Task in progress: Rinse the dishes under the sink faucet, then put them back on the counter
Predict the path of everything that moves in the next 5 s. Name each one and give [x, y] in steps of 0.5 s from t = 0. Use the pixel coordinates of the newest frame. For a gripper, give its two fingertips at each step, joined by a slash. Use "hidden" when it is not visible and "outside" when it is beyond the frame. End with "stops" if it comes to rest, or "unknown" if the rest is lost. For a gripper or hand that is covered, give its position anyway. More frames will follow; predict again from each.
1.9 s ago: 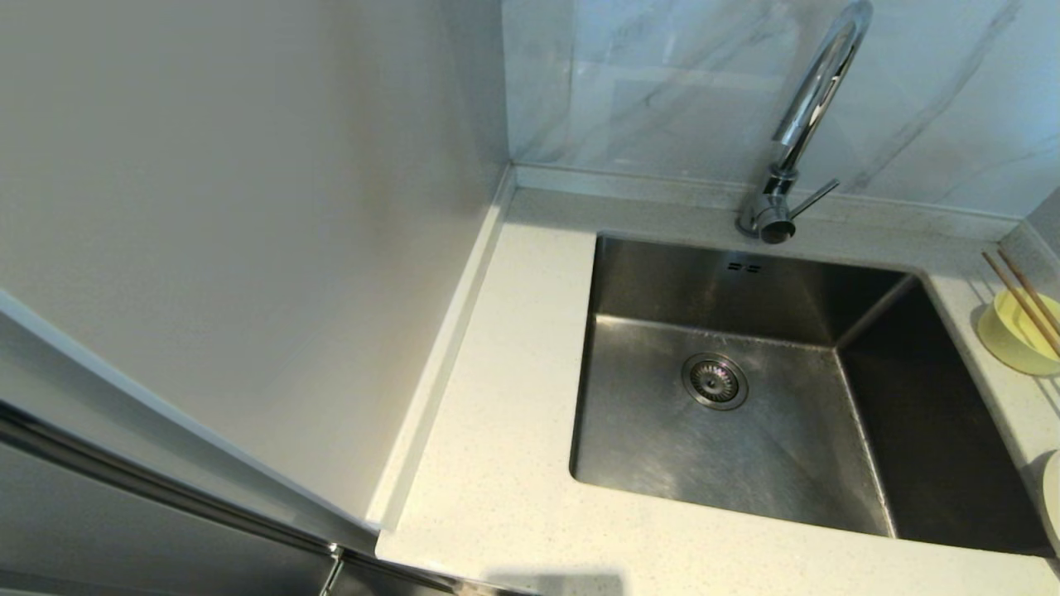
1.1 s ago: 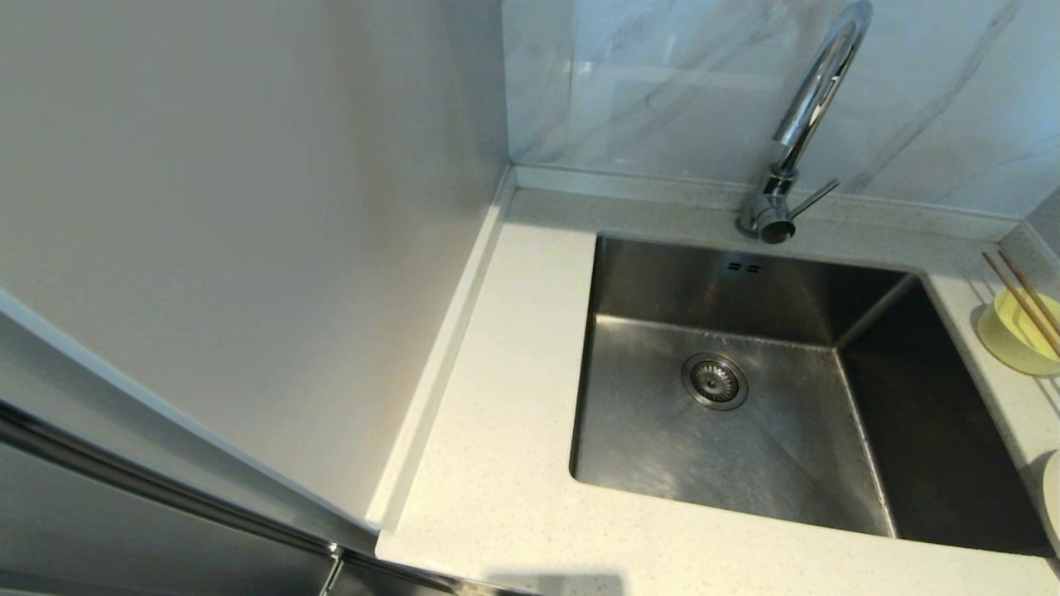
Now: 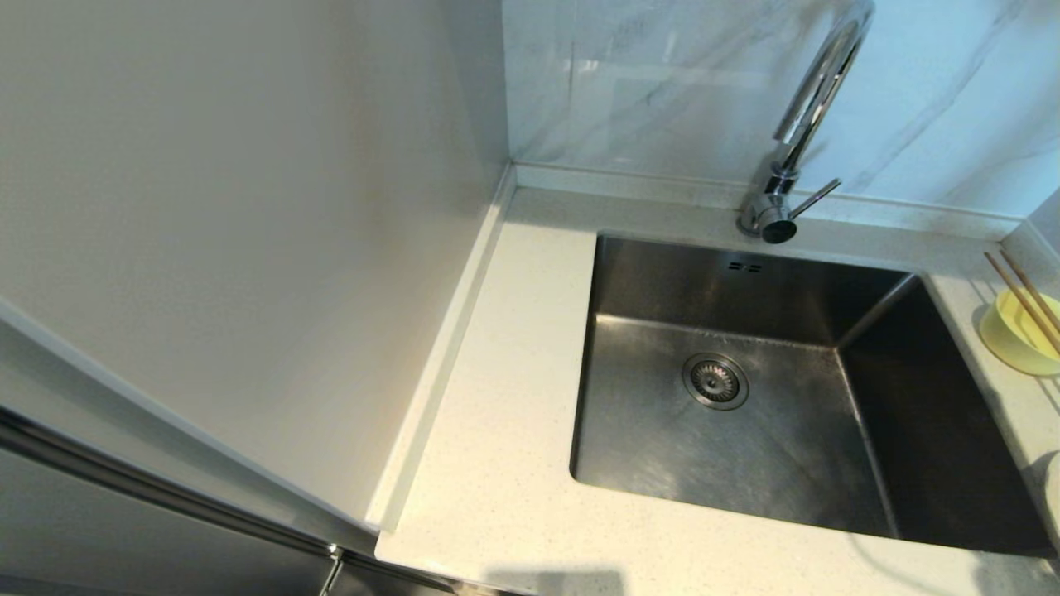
robot's right gripper: outside outside [983, 72]/[985, 73] [931, 77]/[933, 78] [875, 113]/[877, 114] [848, 127]/[849, 128] [836, 144]/[838, 145] [846, 158]/[848, 159] [846, 183]/[847, 184] [964, 123]/[966, 124] outside

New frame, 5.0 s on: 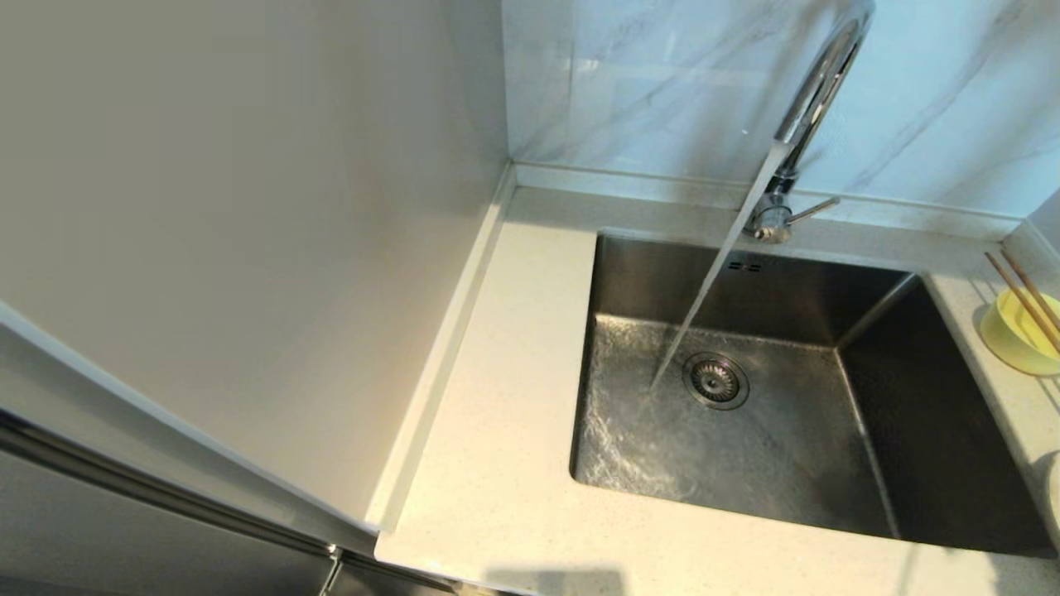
white plate: [1055, 500] [1055, 500] [1055, 500] [1055, 500] [1055, 500] [1055, 500] [1055, 500] [1055, 500] [1055, 500] [1052, 499] [1027, 481]
robot's right gripper: outside outside outside outside [1014, 463]/outside [1015, 486]/outside [1005, 487]/outside [1027, 508]/outside [1050, 510]/outside [1032, 516]/[1039, 516] [1009, 497]/[1015, 497]

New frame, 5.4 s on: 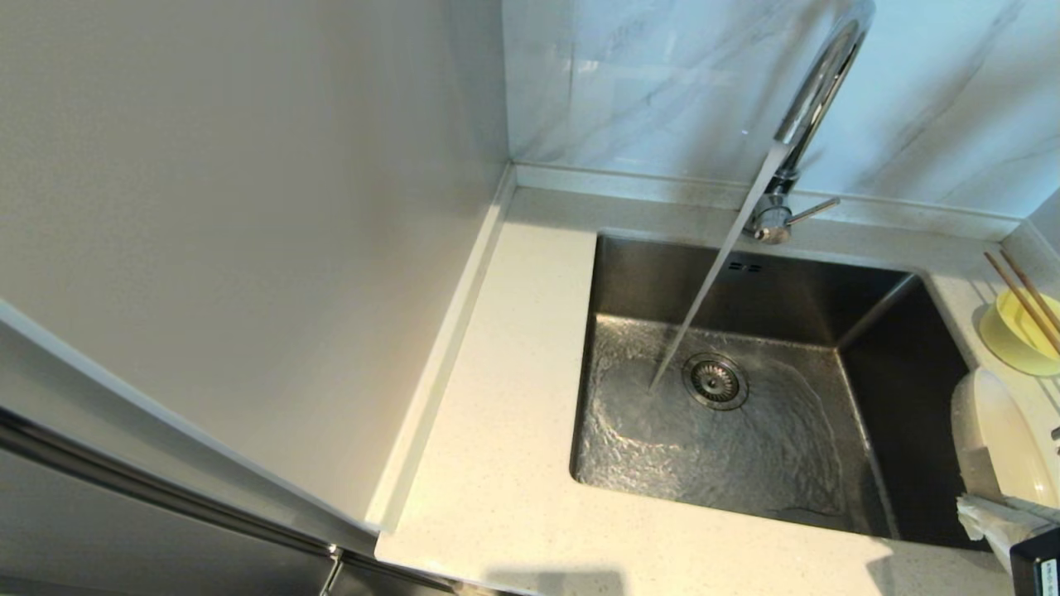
white plate: [1007, 467] [896, 410] [791, 358] [729, 342] [716, 325] [729, 324] [744, 333] [783, 348] [838, 366] [893, 384] hidden
robot's right gripper: [968, 477]/[973, 475] [887, 430]/[890, 426] [776, 386]/[780, 382] [717, 373]/[720, 369] [680, 338]/[684, 336] [688, 319]/[692, 317] [720, 315]/[724, 314] [710, 297]/[714, 297] [724, 316]/[728, 316] [833, 339]/[838, 337] [990, 395]/[996, 392]

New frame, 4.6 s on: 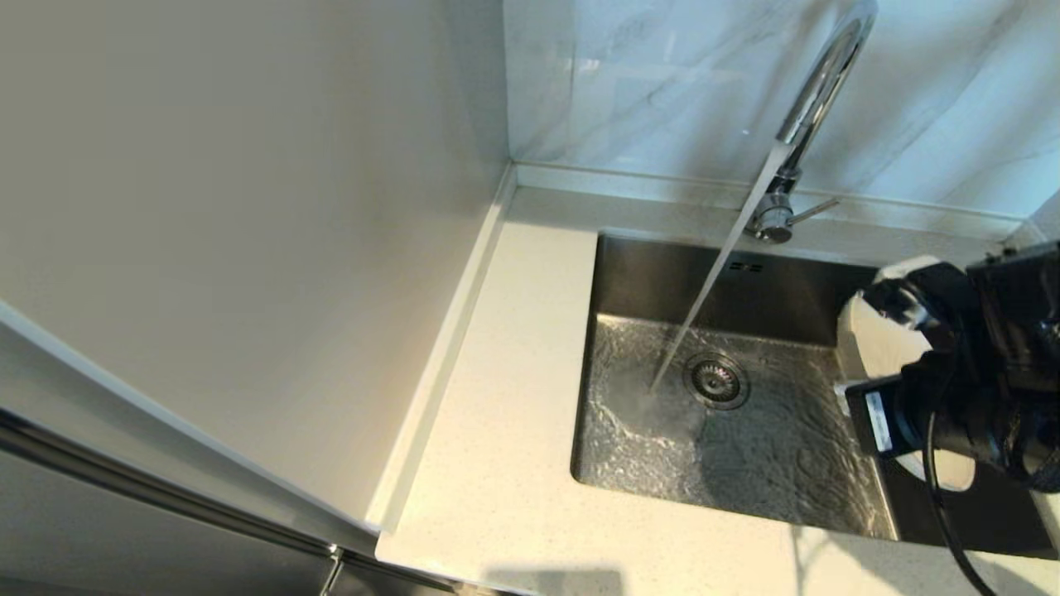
white plate: [904, 387] hidden hidden hidden hidden [1053, 517] hidden hidden [1052, 517] stops
robot's right gripper: [848, 365]/[853, 363] [1045, 404]/[1051, 401] outside outside outside [1057, 543]/outside [1043, 525]/[1049, 524] [1026, 522]/outside [1009, 500]/outside [1030, 424]/outside [1049, 330]/outside

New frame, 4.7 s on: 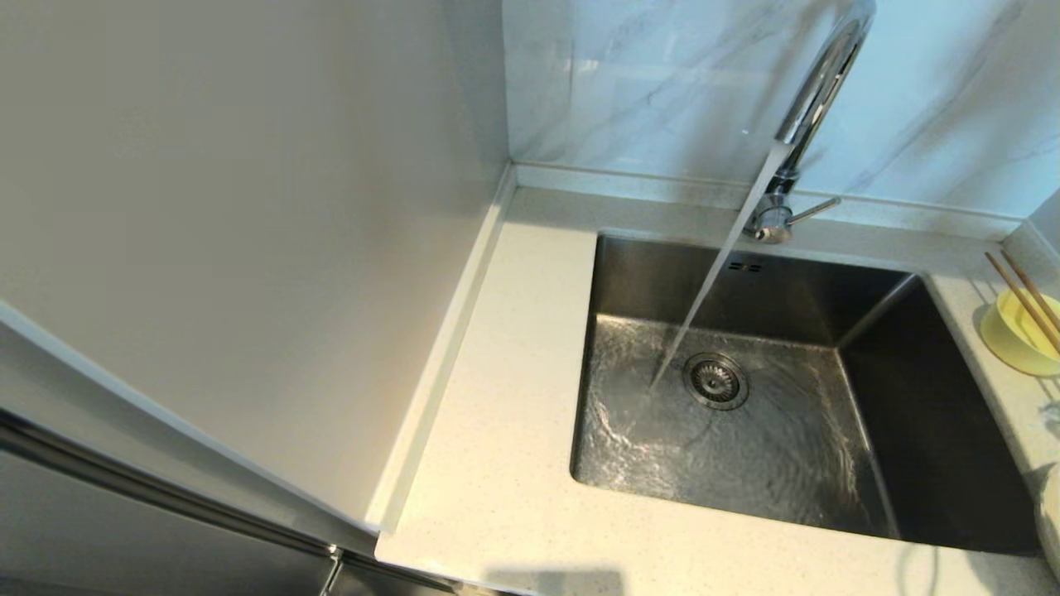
pair of wooden chopsticks: [1030, 305] [1030, 305] [1030, 305] [1030, 305] [1030, 305] [1030, 305] [1026, 312] [1022, 319] [1017, 322] [1012, 324] [1006, 323]
robot's right gripper: [1056, 395]/outside [1024, 301]/outside [980, 262]/outside [989, 275]/outside [1009, 272]/outside [1021, 295]/outside [1018, 306]/outside [1010, 313]/outside [1009, 308]/outside [1008, 305]/outside [976, 289]/[1057, 292]

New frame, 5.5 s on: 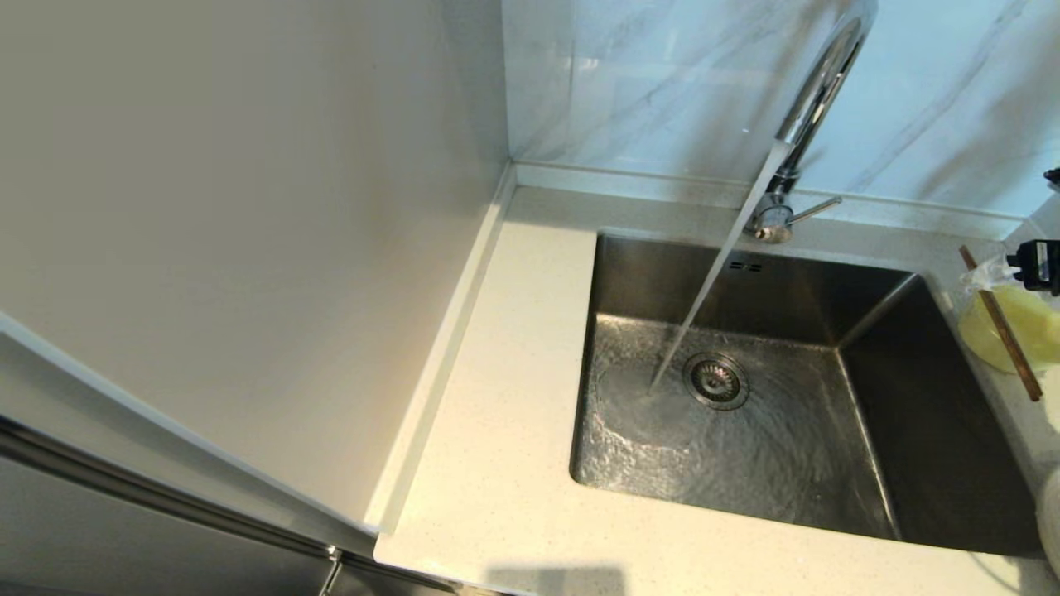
pair of wooden chopsticks: [1000, 321] [1000, 321] [1000, 321] [1007, 322] [1014, 323] [1023, 317] [1021, 302] [1015, 285] [1000, 268] [923, 257] [896, 247]
robot's right gripper: [967, 268]/[1045, 273] [936, 249]/[1016, 247] [937, 255]/[1020, 251] [936, 264]/[1009, 261] [973, 266]/[977, 266] [981, 257]/[984, 257] [1003, 215]/[1007, 215] [1030, 186]/[1032, 189] [1029, 203]/[1032, 206] [1029, 184]/[1031, 187] [1020, 165]/[1021, 168]

